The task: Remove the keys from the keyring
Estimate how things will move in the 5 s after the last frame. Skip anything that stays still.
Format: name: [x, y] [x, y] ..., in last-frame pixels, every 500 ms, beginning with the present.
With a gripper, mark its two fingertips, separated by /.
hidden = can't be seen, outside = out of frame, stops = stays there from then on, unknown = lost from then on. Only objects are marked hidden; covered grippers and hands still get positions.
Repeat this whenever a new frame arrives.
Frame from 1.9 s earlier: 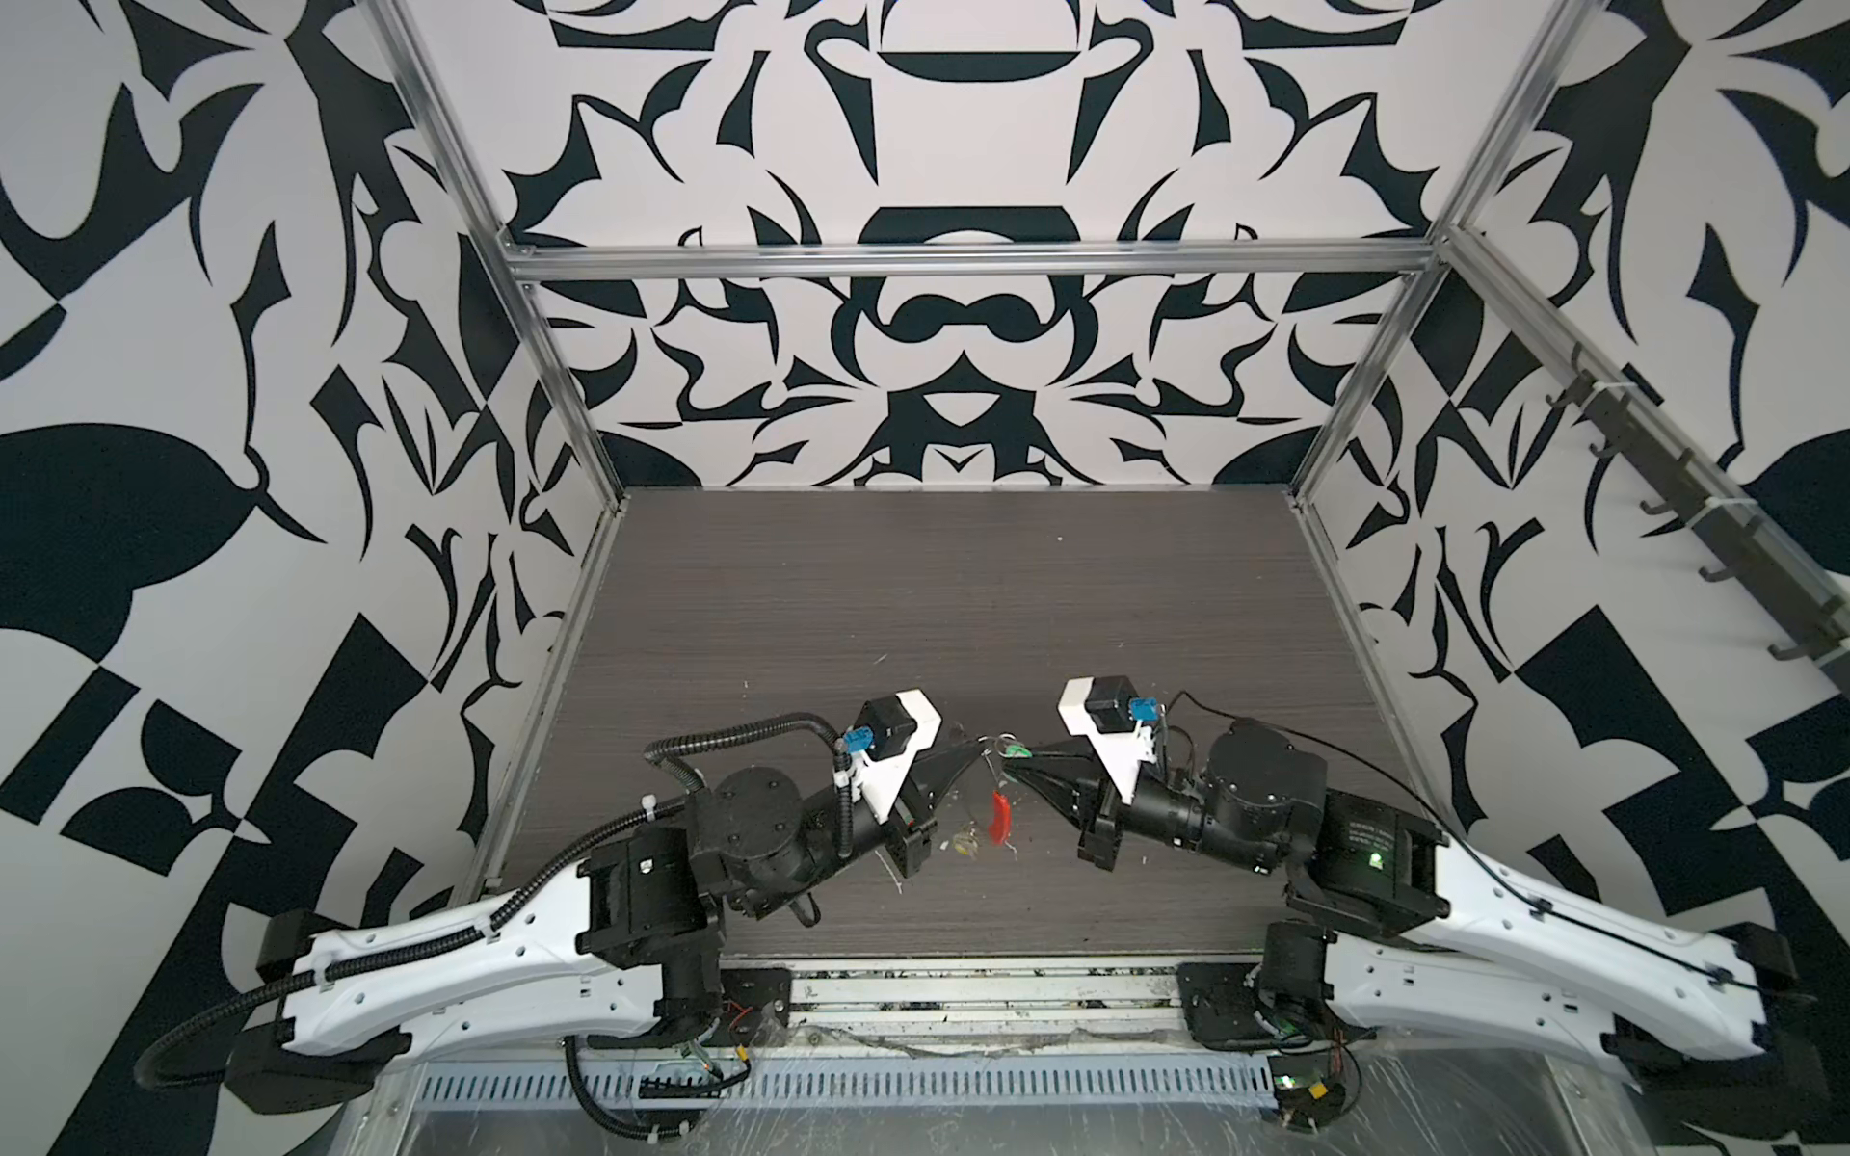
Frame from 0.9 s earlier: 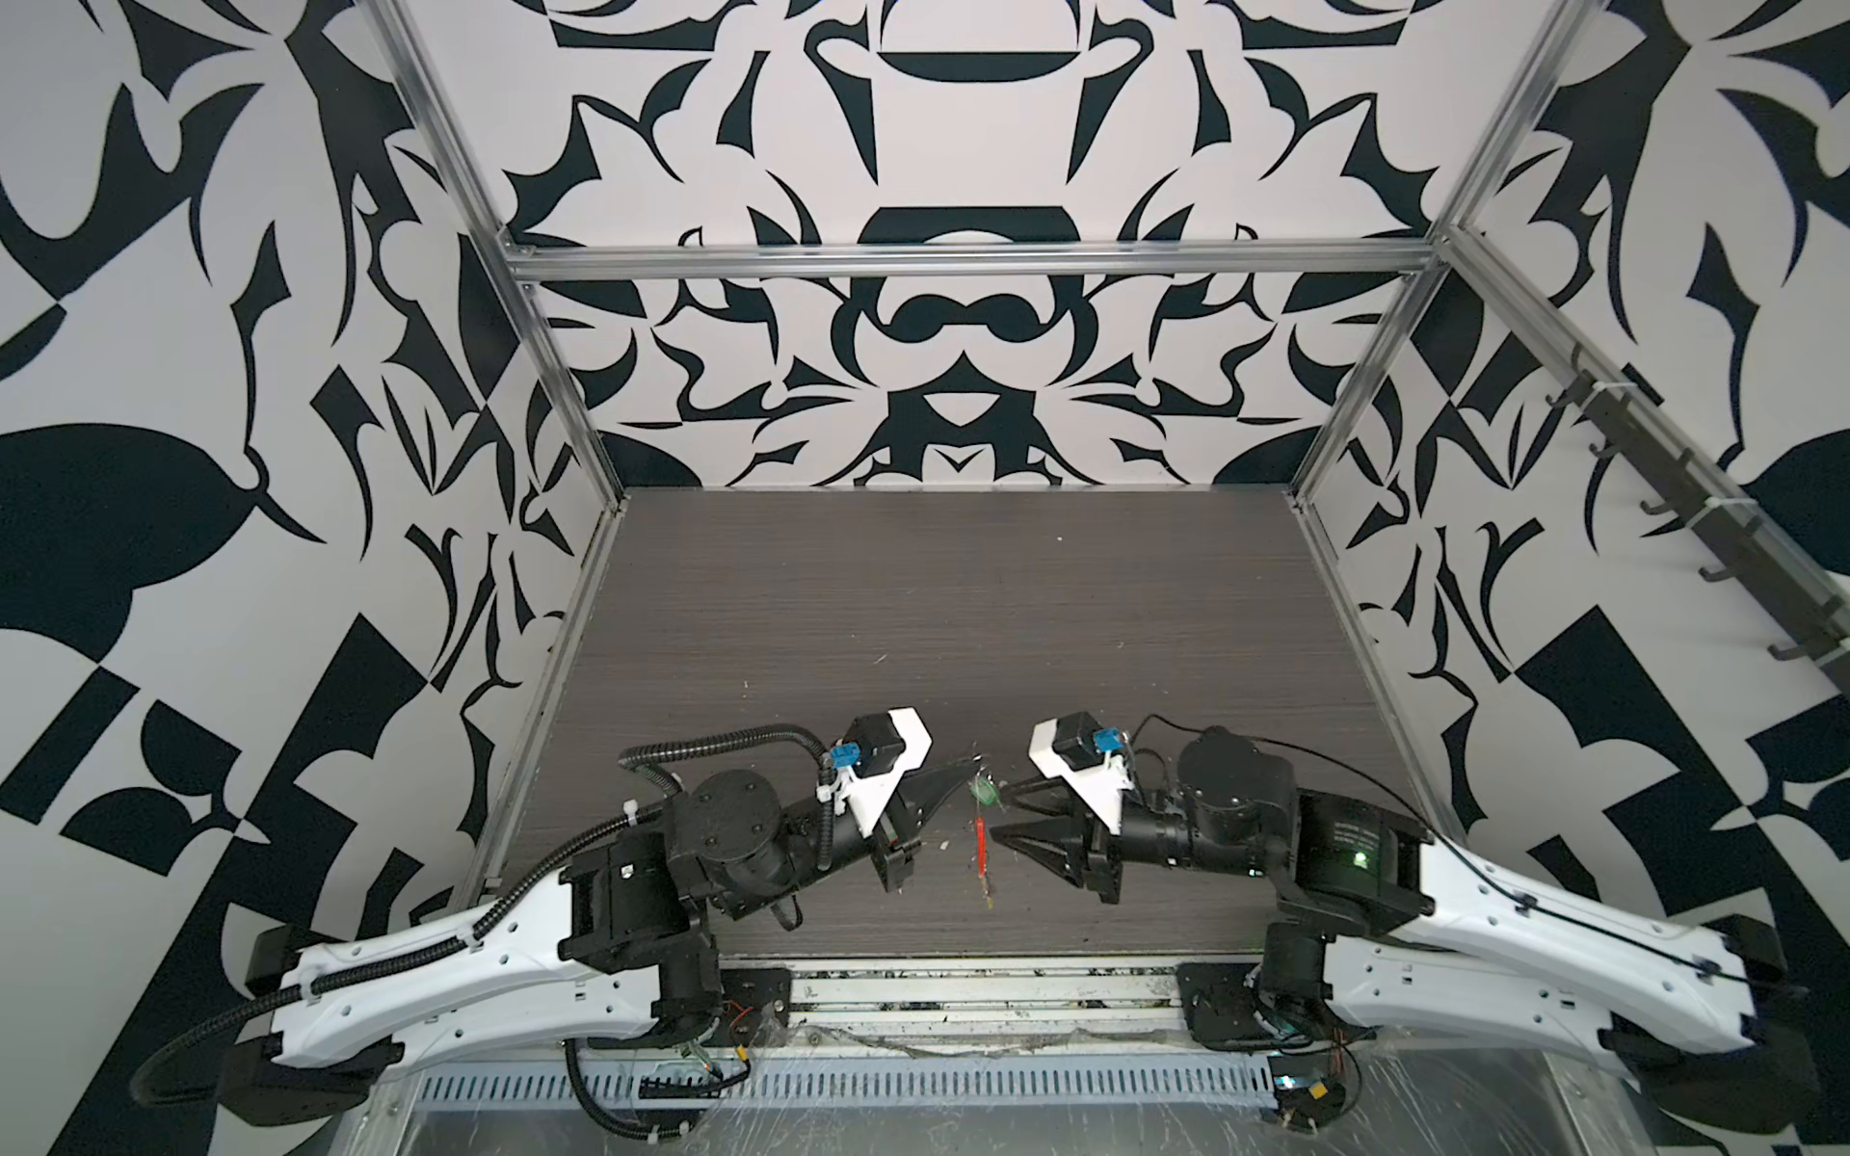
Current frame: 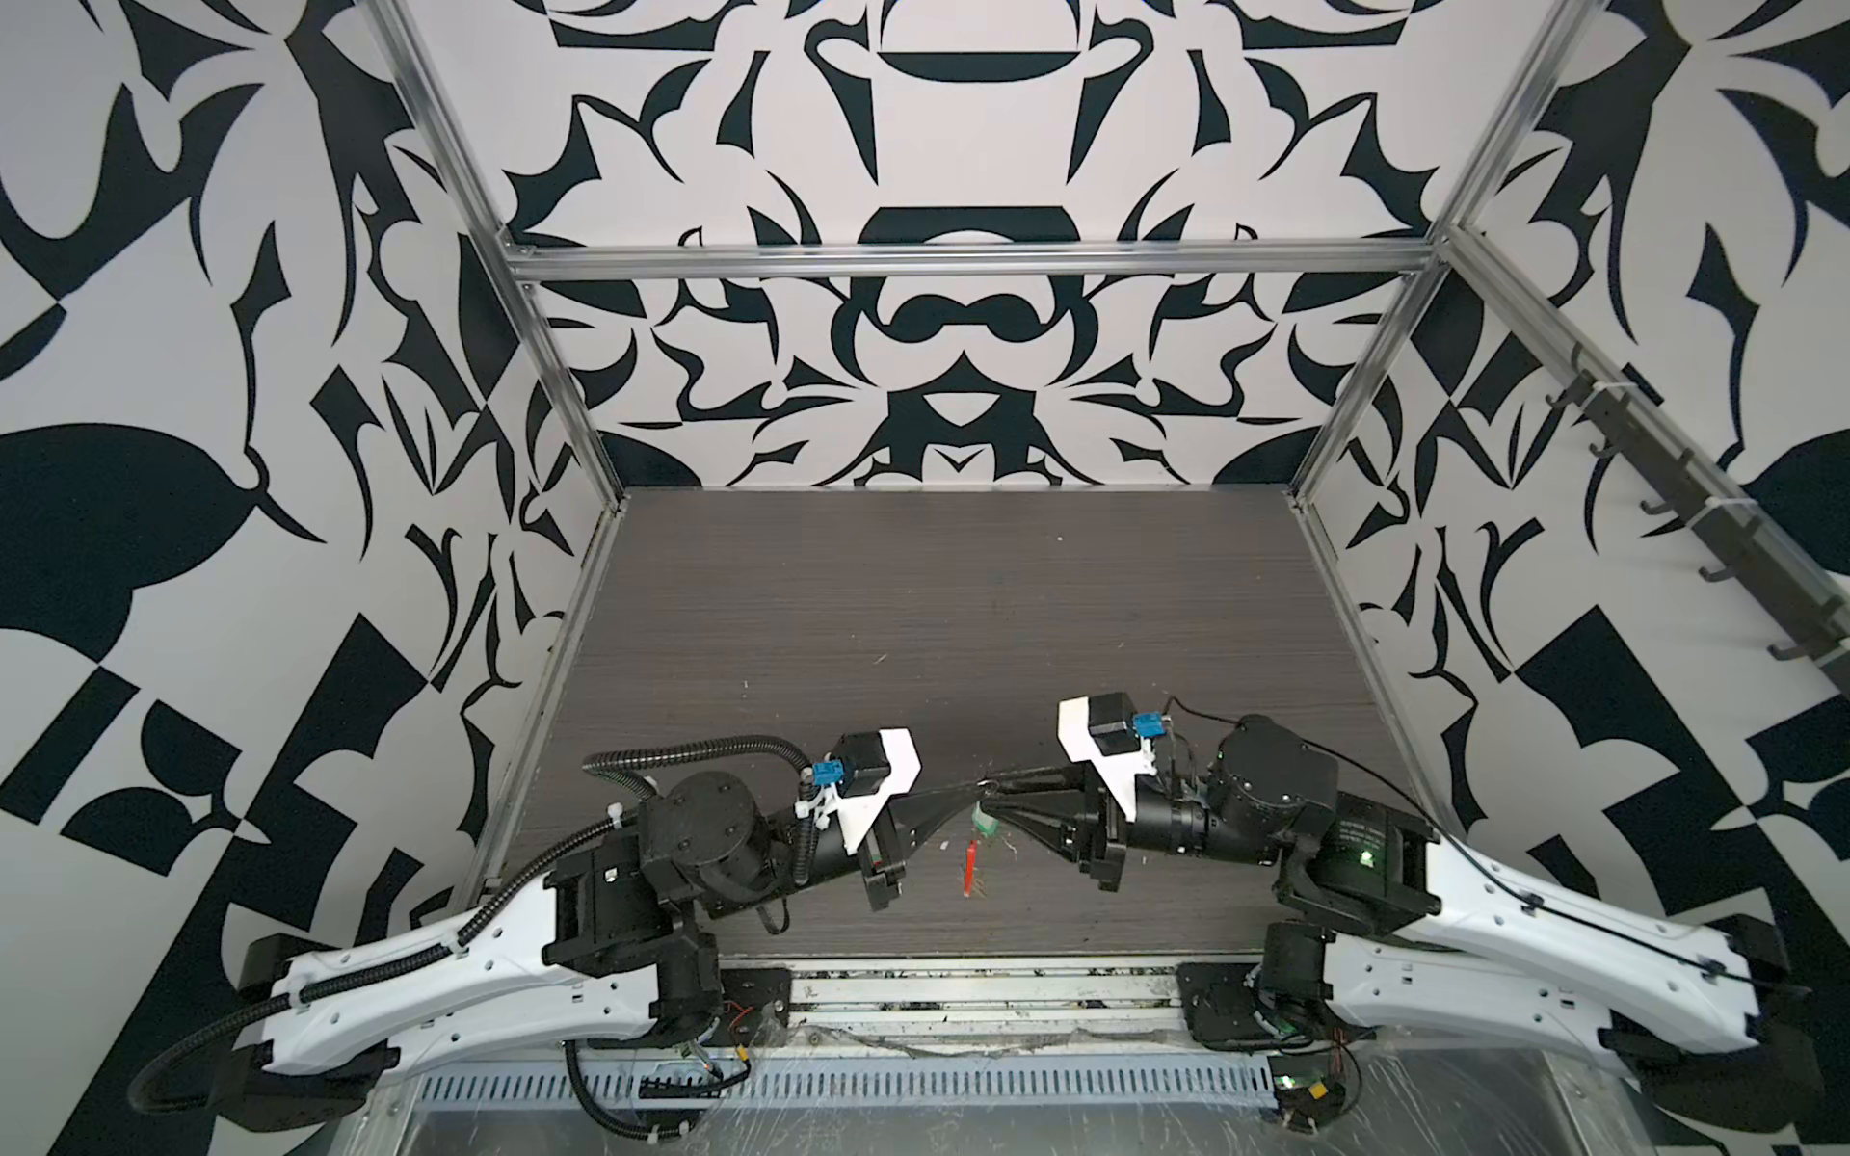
key with green tag: [983, 821] [988, 818] [1008, 818] [1021, 827] [1014, 835] [1006, 821] [991, 801] [998, 796] [1000, 797] [997, 821] [991, 827]
key with yellow tag: [971, 890] [974, 901] [988, 879] [1013, 888] [994, 890] [1009, 890] [995, 866] [1007, 882] [981, 869] [945, 853] [989, 896]
robot's left gripper: [982, 786]/[982, 786] [983, 786]/[983, 786] [956, 752]/[979, 799] [992, 790]/[1007, 831] [1000, 807]/[1006, 823] [1002, 804]/[1002, 804] [979, 766]/[979, 766] [985, 774]/[985, 774] [982, 776]/[982, 777] [985, 797]/[985, 797] [981, 797]/[981, 797]
robot's right gripper: [987, 804]/[989, 783] [994, 793]/[994, 793] [1013, 776]/[1013, 776] [1010, 804]/[1010, 804] [1007, 811]/[1007, 811] [1007, 809]/[1007, 809] [1022, 796]/[1031, 756] [990, 788]/[996, 760] [994, 799]/[999, 766] [1015, 809]/[1018, 757] [996, 812]/[995, 791]

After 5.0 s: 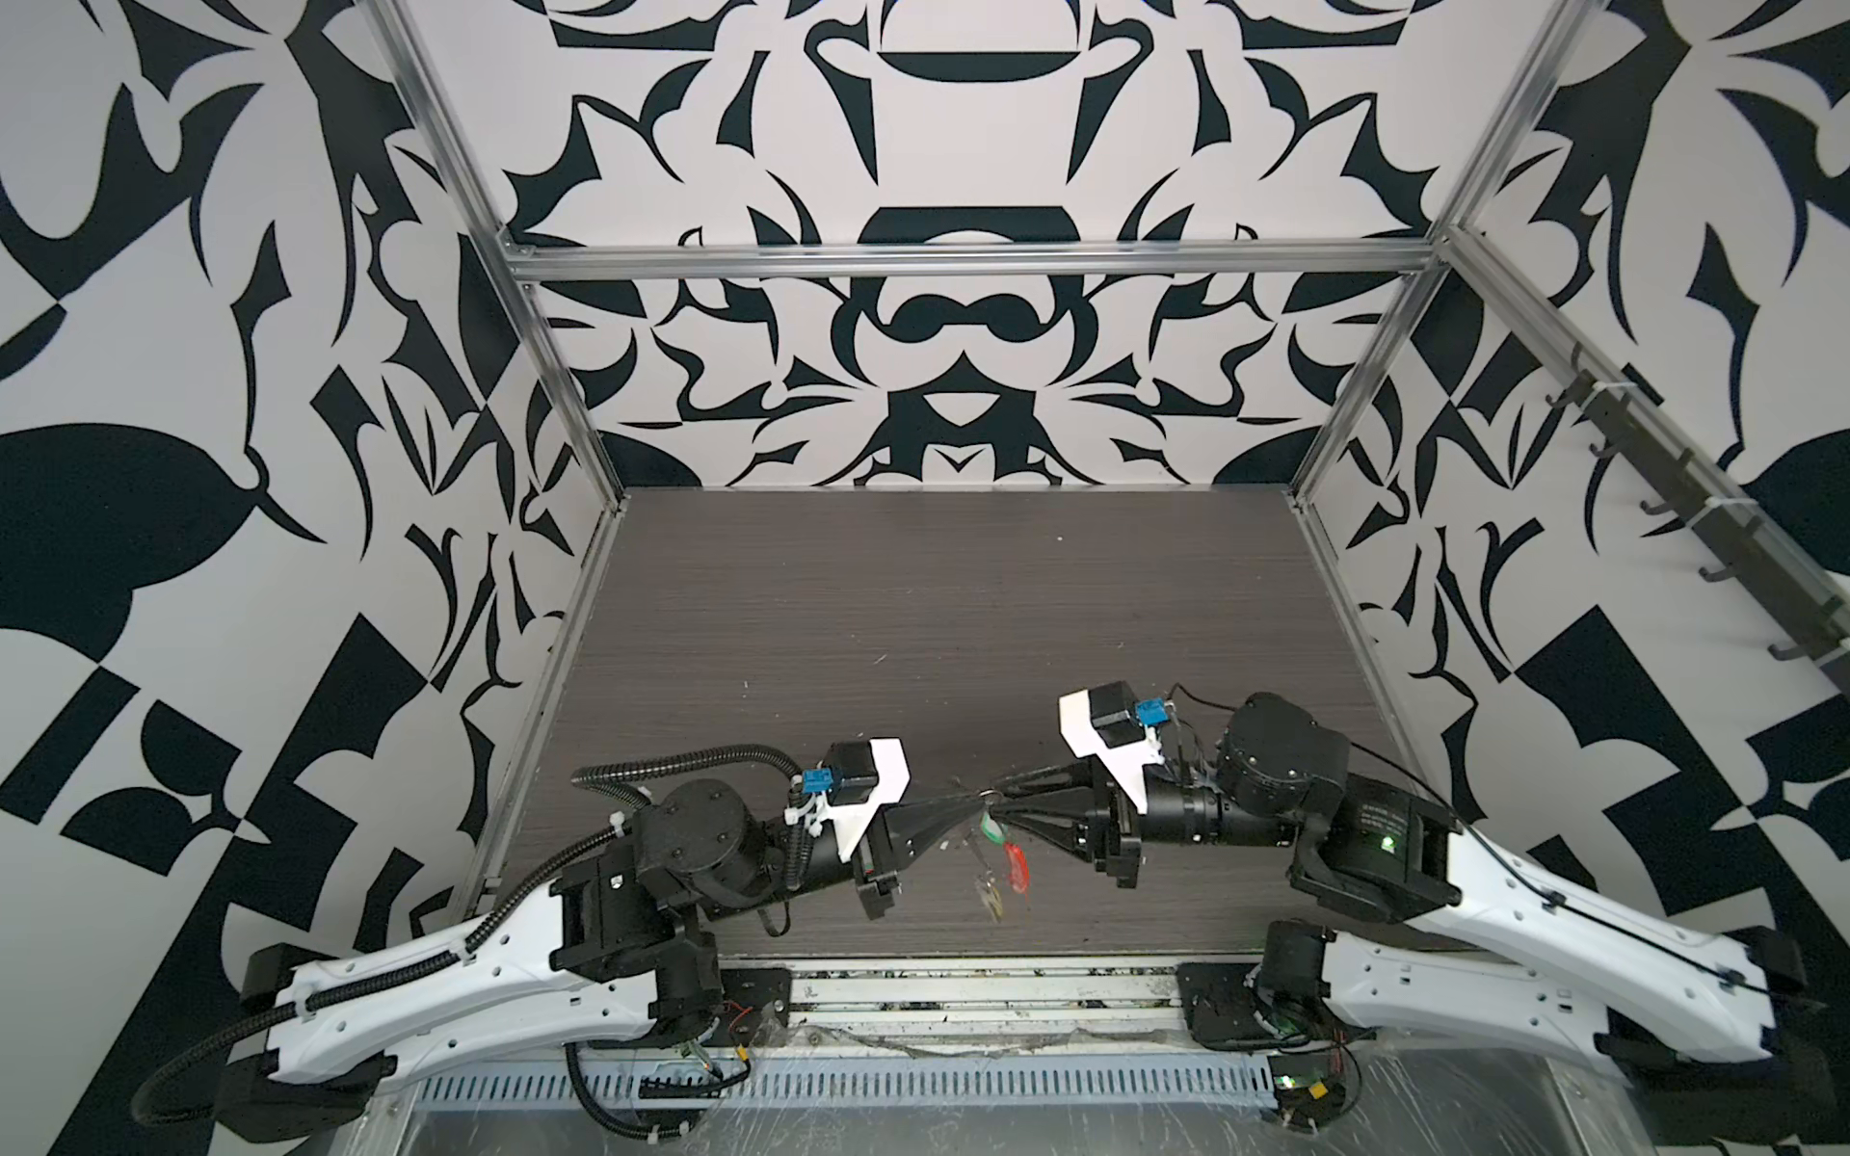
robot's left gripper: [981, 797]/[981, 797] [978, 794]/[978, 794] [966, 763]/[986, 807] [987, 811]/[994, 830] [993, 812]/[993, 812] [979, 796]/[979, 797] [988, 785]/[988, 785] [988, 784]/[988, 784] [958, 763]/[974, 802] [987, 790]/[999, 822] [995, 812]/[1001, 831]

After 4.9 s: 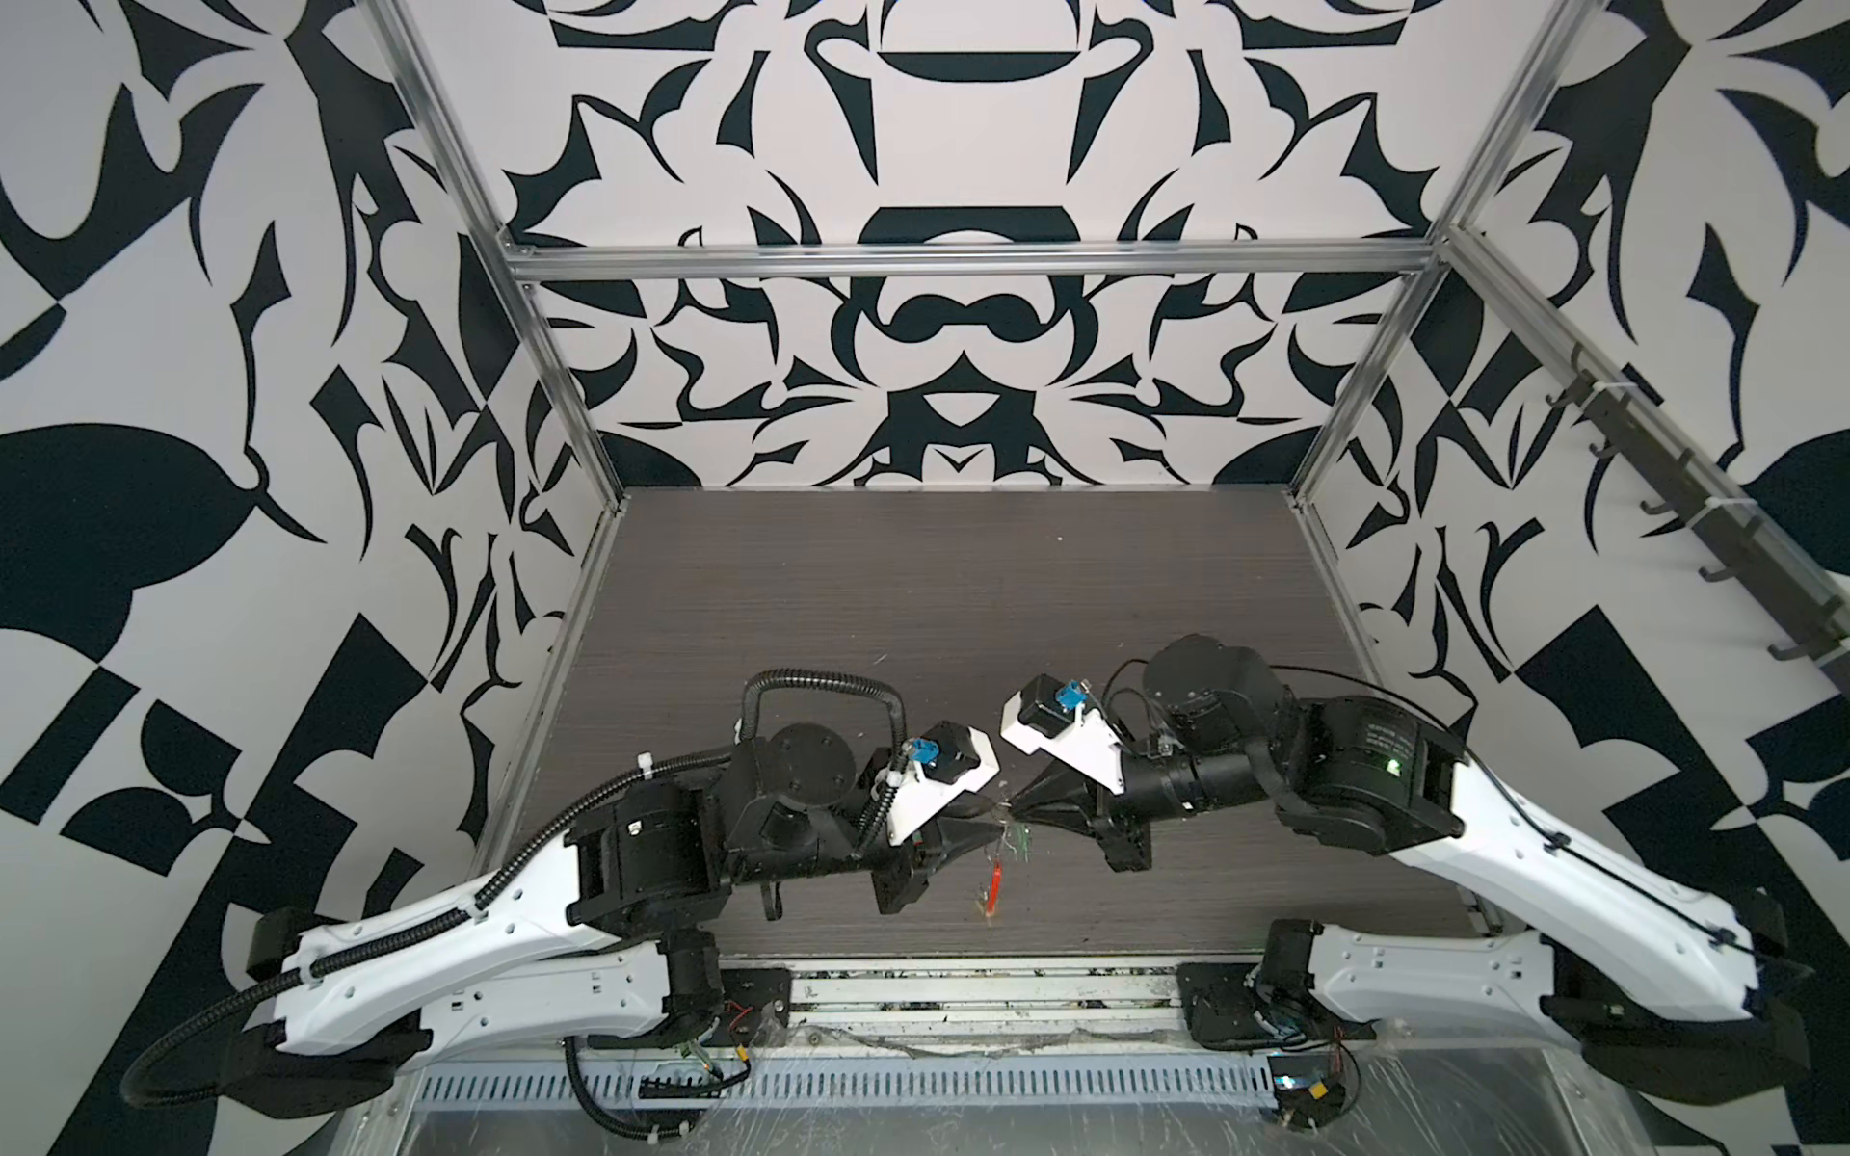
key with green tag: [1017, 838] [1012, 850] [1006, 841] [1001, 830] [998, 817] [994, 809] [1002, 819] [1012, 827] [1017, 837] stops
robot's left gripper: [993, 810]/[1001, 833] [998, 818]/[1001, 828] [1002, 820]/[1002, 820] [996, 805]/[996, 806] [982, 789]/[982, 789] [987, 787]/[987, 788] [985, 785]/[985, 785] [961, 777]/[974, 810] [986, 808]/[995, 836] stops
robot's right gripper: [1009, 812]/[1009, 812] [1005, 820]/[1005, 820] [1007, 820]/[1007, 820] [999, 811]/[1001, 786] [1001, 819]/[1003, 790] [1006, 809]/[1007, 773] [997, 791]/[997, 790] [1001, 800]/[1001, 800] [1004, 813]/[1004, 813] stops

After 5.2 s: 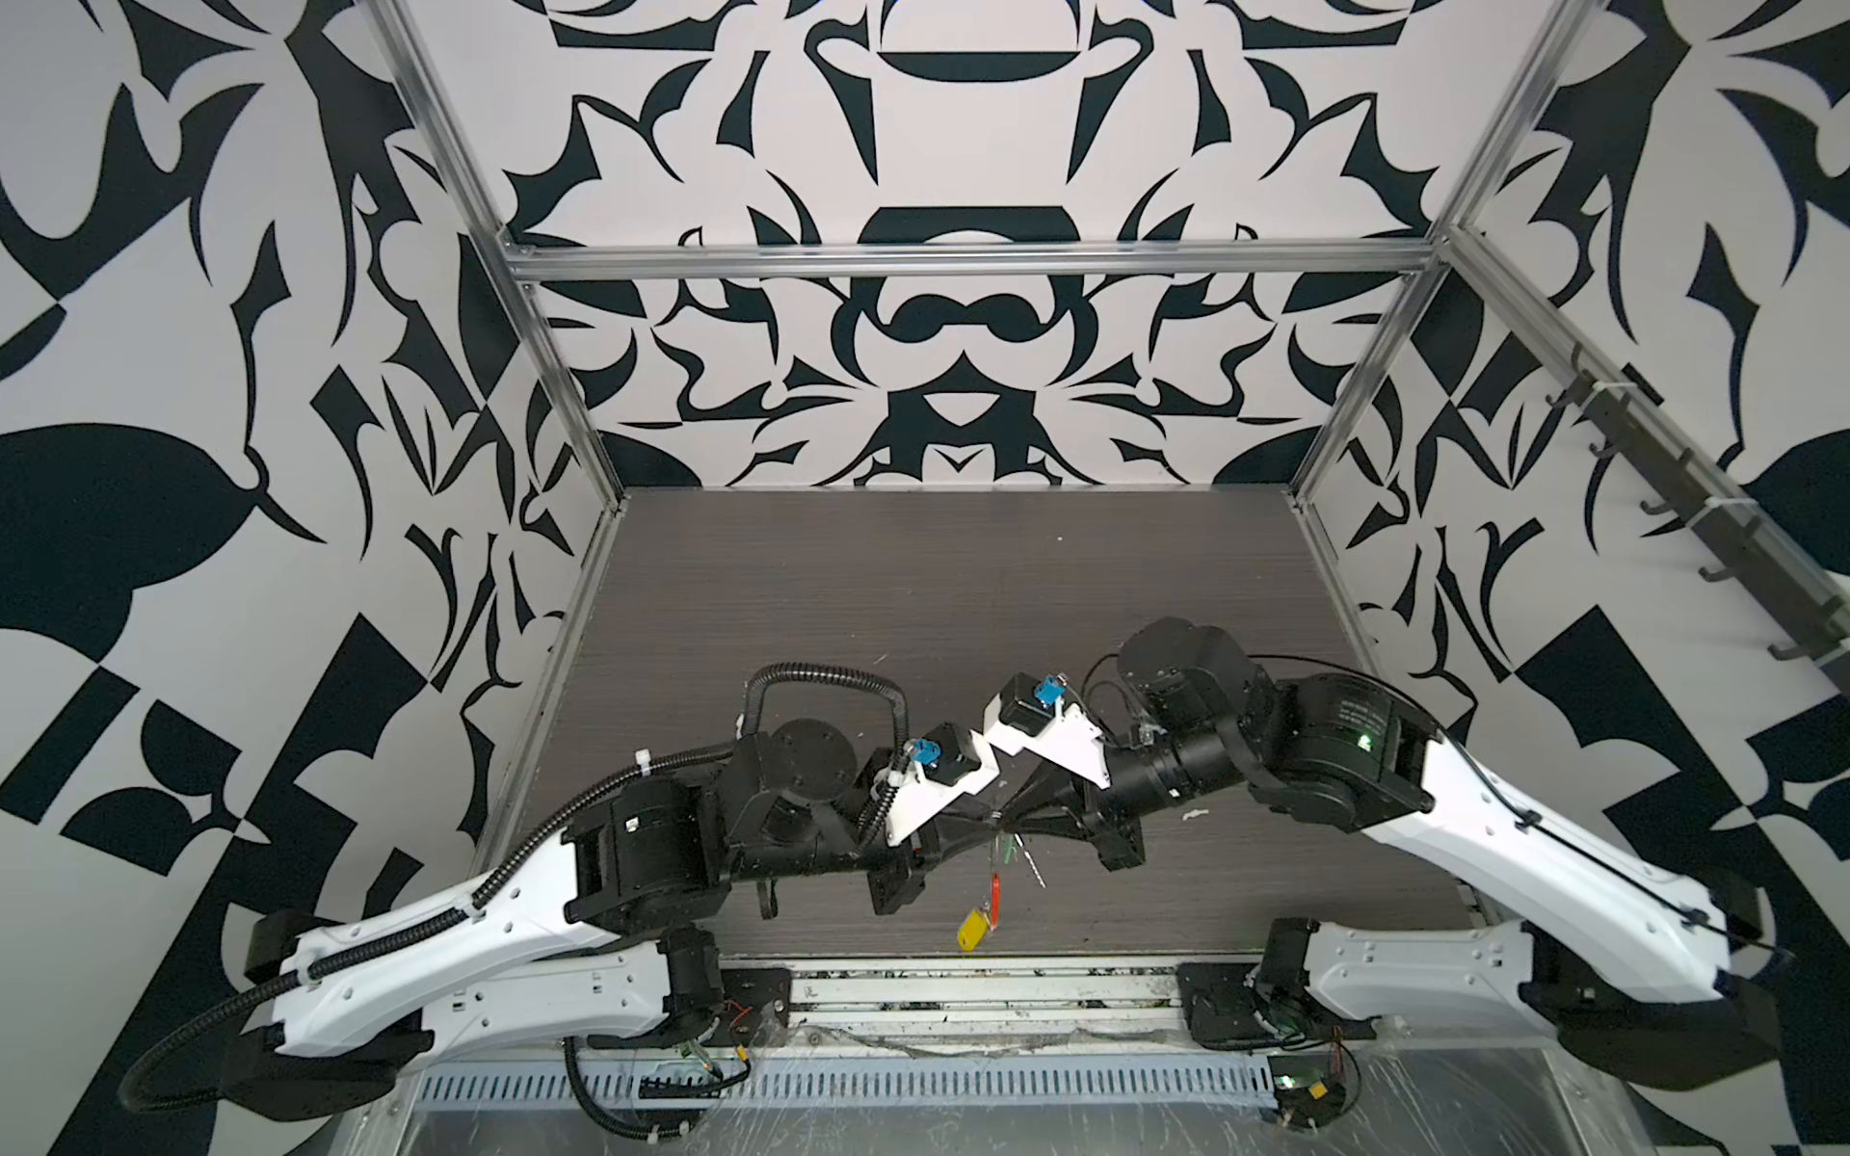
large metal keyring with red grip: [997, 867] [1006, 870] [1001, 852] [997, 834] [991, 821] [981, 822] [973, 822] [971, 803] [957, 794] [941, 779] [920, 771]
key with green tag: [1012, 850] [1012, 850] [1007, 831] [1003, 812] [997, 802] [986, 808] [972, 813] [960, 806] [1032, 764] [1048, 750] [1067, 766]
key with yellow tag: [974, 928] [1000, 919] [1001, 915] [1002, 910] [1001, 885] [989, 868] [979, 875] [986, 838] [978, 862] [938, 826] [897, 811]
robot's left gripper: [992, 817]/[997, 833] [991, 821]/[991, 822] [982, 805]/[983, 806] [986, 781]/[986, 781] [983, 778]/[983, 778] [982, 779]/[982, 780] [987, 775]/[987, 775] [982, 765]/[982, 765] [926, 747]/[926, 747] stops
robot's right gripper: [999, 824]/[999, 824] [998, 823]/[998, 823] [990, 815]/[990, 804] [987, 823]/[987, 795] [1010, 819]/[1010, 785] [1010, 807]/[1011, 781] [995, 792]/[995, 792] [981, 783]/[981, 783] [1051, 741]/[1051, 741] [1062, 748]/[1062, 748] [1067, 750]/[1091, 751]

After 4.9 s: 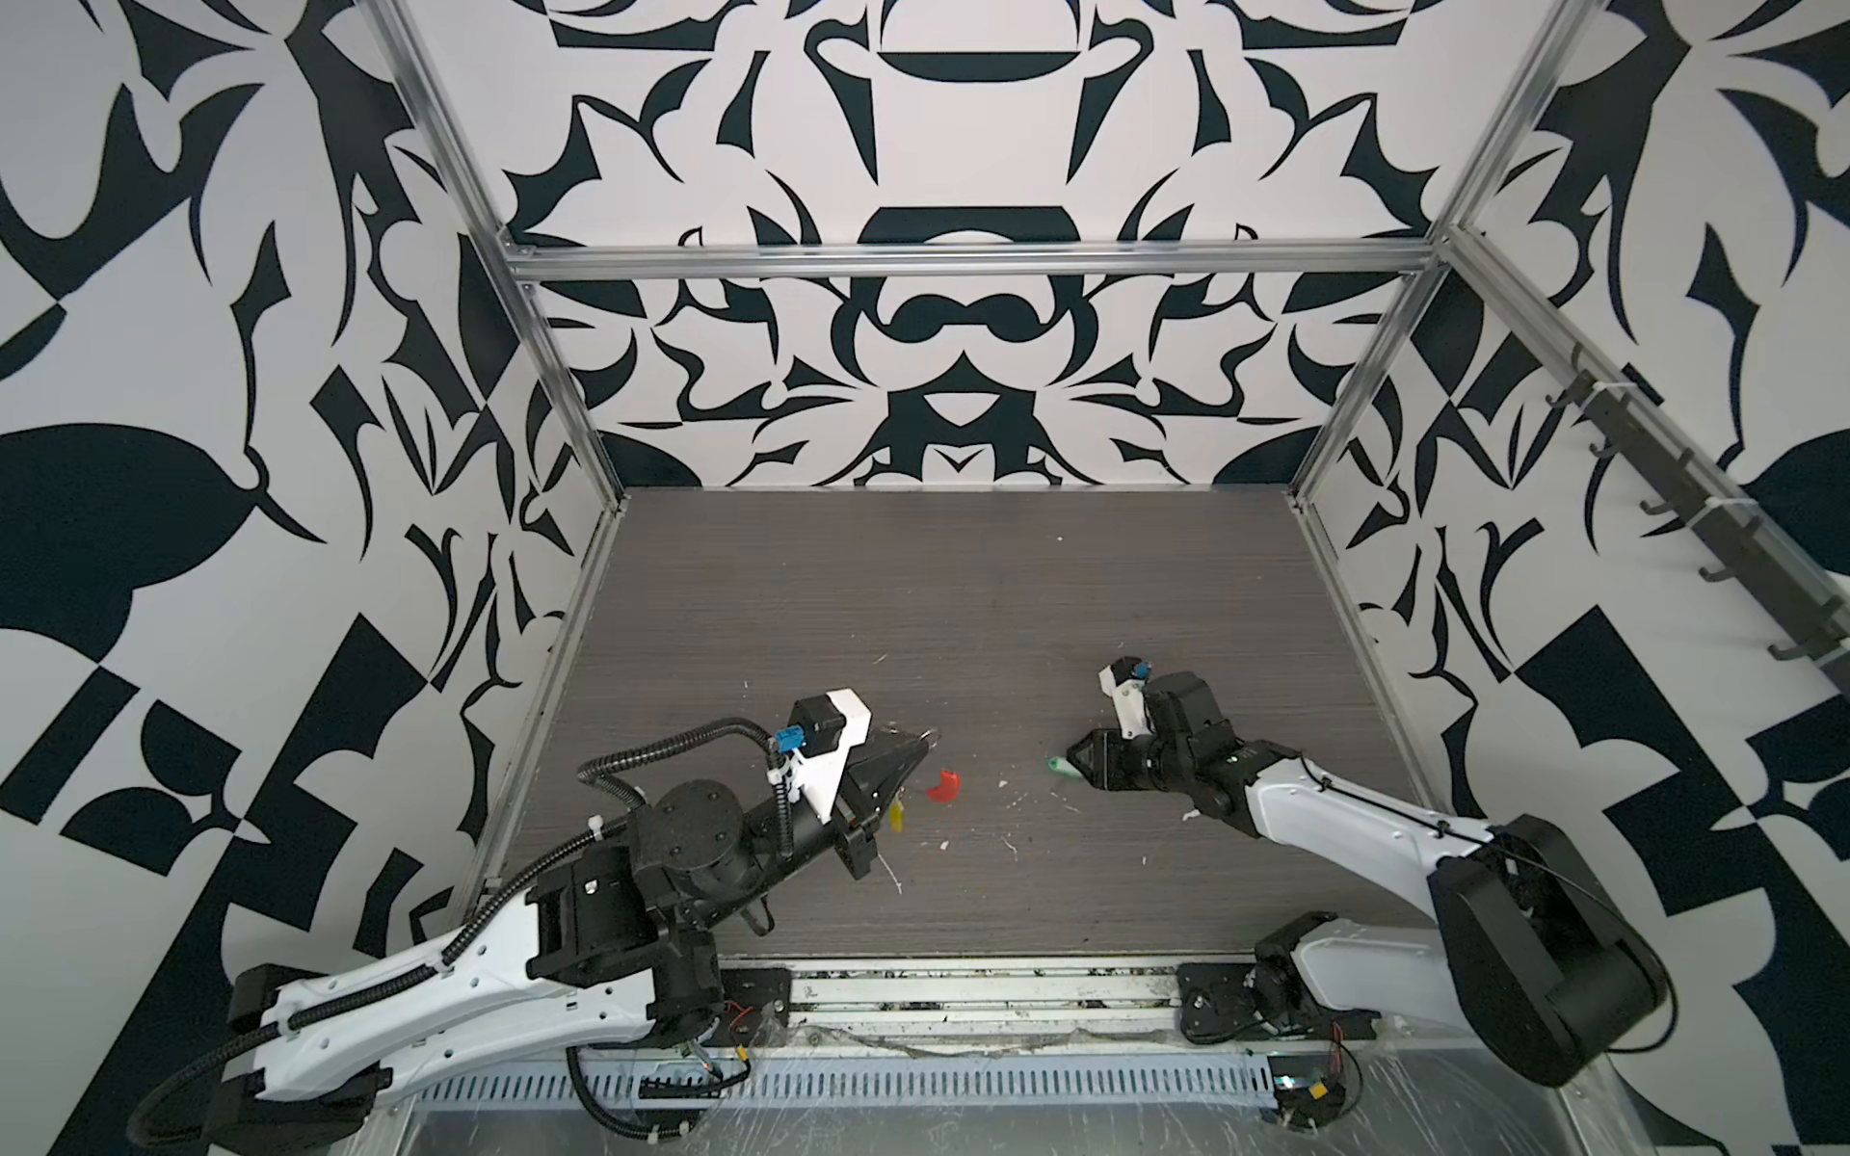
large metal keyring with red grip: [922, 772] [914, 770] [914, 746] [914, 696] [908, 717] [931, 717] [934, 700] [929, 709] [938, 728] [945, 756] [951, 821]
key with yellow tag: [896, 812] [898, 808] [904, 810] [925, 720] [887, 786] [922, 792] [948, 741] [963, 745] [971, 759] [993, 770] [979, 790]
robot's left gripper: [927, 744]/[927, 745] [928, 740]/[929, 740] [908, 692]/[908, 693] [903, 664]/[903, 664] [911, 660]/[911, 660] [920, 663]/[920, 663] [920, 663]/[920, 664] [878, 678]/[879, 678] [880, 716]/[880, 716] [874, 721]/[891, 733] [856, 708]/[890, 729]
robot's right gripper: [1064, 751]/[1083, 752] [1075, 715]/[1103, 713] [1066, 726]/[1083, 709] [982, 810]/[996, 767] [943, 769]/[966, 726] [930, 760]/[942, 728] [934, 746]/[934, 745] [965, 736]/[965, 736] [992, 736]/[992, 736] [1015, 724]/[1015, 724] [1009, 720]/[1016, 709]

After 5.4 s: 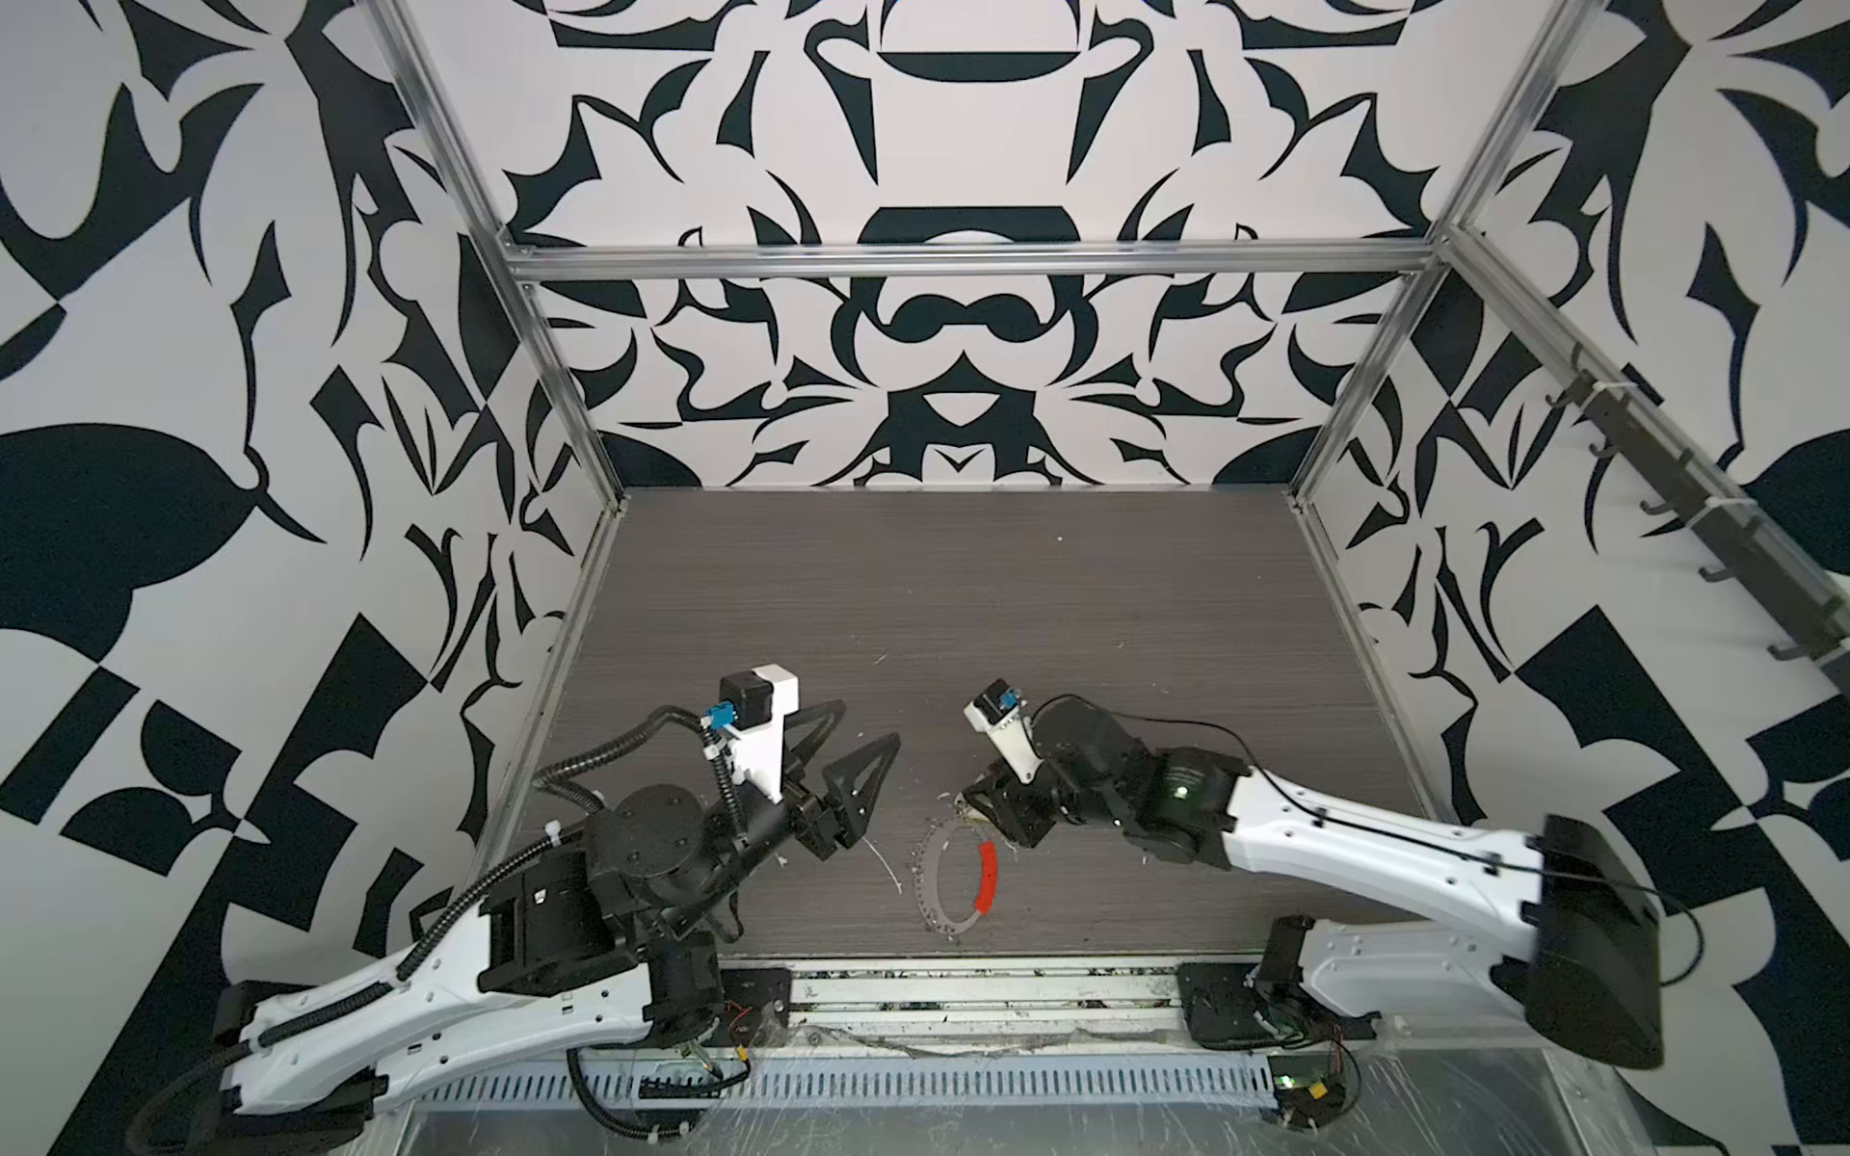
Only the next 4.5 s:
large metal keyring with red grip: [957, 873] [957, 873] [957, 873] [967, 858] [978, 844] [989, 829] [989, 824] [989, 818] stops
robot's left gripper: [847, 706]/[899, 738] [828, 708]/[878, 738] [822, 711]/[872, 740] [828, 713]/[876, 741] [866, 723]/[910, 749] [934, 754]/[964, 780] [968, 775]/[993, 806] [956, 773]/[978, 801] [962, 788]/[989, 823] [978, 780]/[1003, 815]
robot's right gripper: [961, 795]/[984, 772] [955, 827]/[978, 808] [950, 804]/[956, 800] [952, 792]/[952, 792] [983, 757]/[983, 757] [999, 767]/[999, 767] stops

